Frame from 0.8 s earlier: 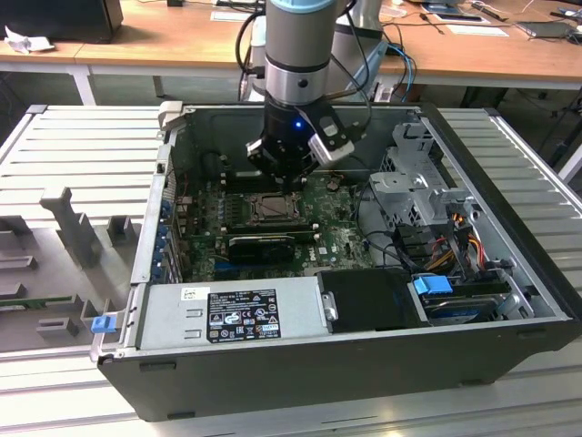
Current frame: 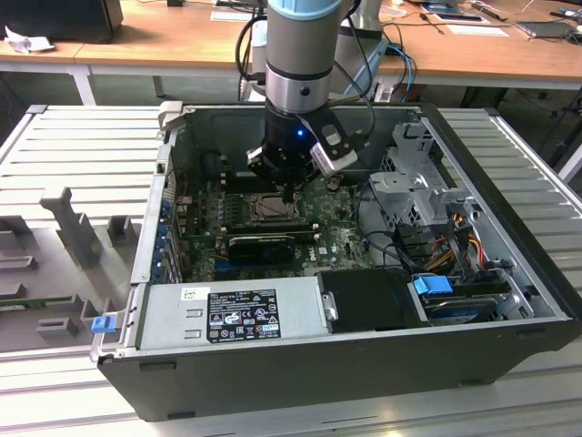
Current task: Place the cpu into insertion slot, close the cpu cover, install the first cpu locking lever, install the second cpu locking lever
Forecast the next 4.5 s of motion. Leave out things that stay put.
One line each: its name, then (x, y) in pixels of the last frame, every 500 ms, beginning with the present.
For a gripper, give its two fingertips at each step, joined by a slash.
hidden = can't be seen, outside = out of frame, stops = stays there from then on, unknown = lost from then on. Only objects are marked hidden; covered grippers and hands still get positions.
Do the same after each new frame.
gripper: (288, 201)/(287, 201) (285, 203)/(284, 204) (283, 211)/(283, 211) (269, 212)/(269, 212) (262, 218)/(261, 218) (257, 224)/(257, 225) (256, 225)/(255, 225) (253, 224)/(253, 224) stops

